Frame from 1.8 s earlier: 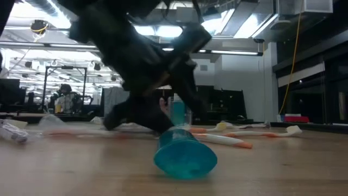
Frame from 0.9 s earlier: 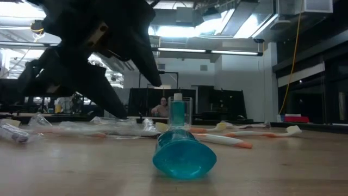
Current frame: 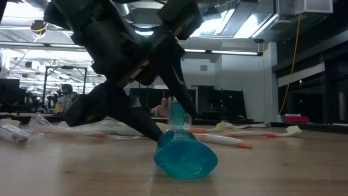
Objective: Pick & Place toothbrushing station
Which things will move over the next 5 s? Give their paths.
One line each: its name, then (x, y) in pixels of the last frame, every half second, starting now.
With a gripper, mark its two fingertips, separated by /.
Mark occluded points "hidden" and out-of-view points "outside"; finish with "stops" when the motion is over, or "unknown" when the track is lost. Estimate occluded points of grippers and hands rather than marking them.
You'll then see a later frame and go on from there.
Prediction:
teal mouthwash bottle: (184, 152) (182, 152) (183, 152) (184, 152) (177, 151) (311, 144) (337, 143) stops
robot's left gripper: (162, 138)/(190, 116) (159, 147)/(189, 125) (166, 145)/(193, 125) (162, 151)/(190, 131) (164, 150)/(179, 139) (213, 106)/(214, 105) (228, 60)/(235, 48) outside outside outside outside
robot's right gripper: outside outside outside outside outside outside outside (340, 26)/outside (298, 45)/(332, 55) (281, 109)/(316, 109) (312, 108)/(330, 106)

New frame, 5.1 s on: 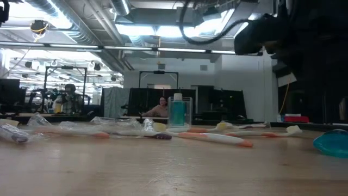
teal mouthwash bottle: (338, 143) (338, 143) (338, 143) (338, 143) (339, 144) (334, 144) (326, 144) (251, 56) hidden hidden hidden
robot's right gripper: (320, 108)/(337, 106) outside (345, 108)/(321, 107) outside/(315, 117) outside/(333, 134) outside/(342, 150) outside (253, 0)/(239, 22) outside outside outside

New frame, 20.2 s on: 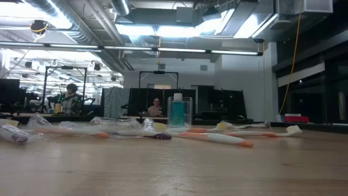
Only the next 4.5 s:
teal mouthwash bottle: hidden hidden hidden hidden (191, 33) (190, 49) (190, 65) (189, 81) (185, 79) (182, 77)
robot's right gripper: outside outside outside outside (195, 20)/(197, 24) (198, 47)/(198, 49) (194, 66)/(193, 67) (191, 68)/(189, 69) (188, 75)/(187, 76) (177, 57)/(177, 58)

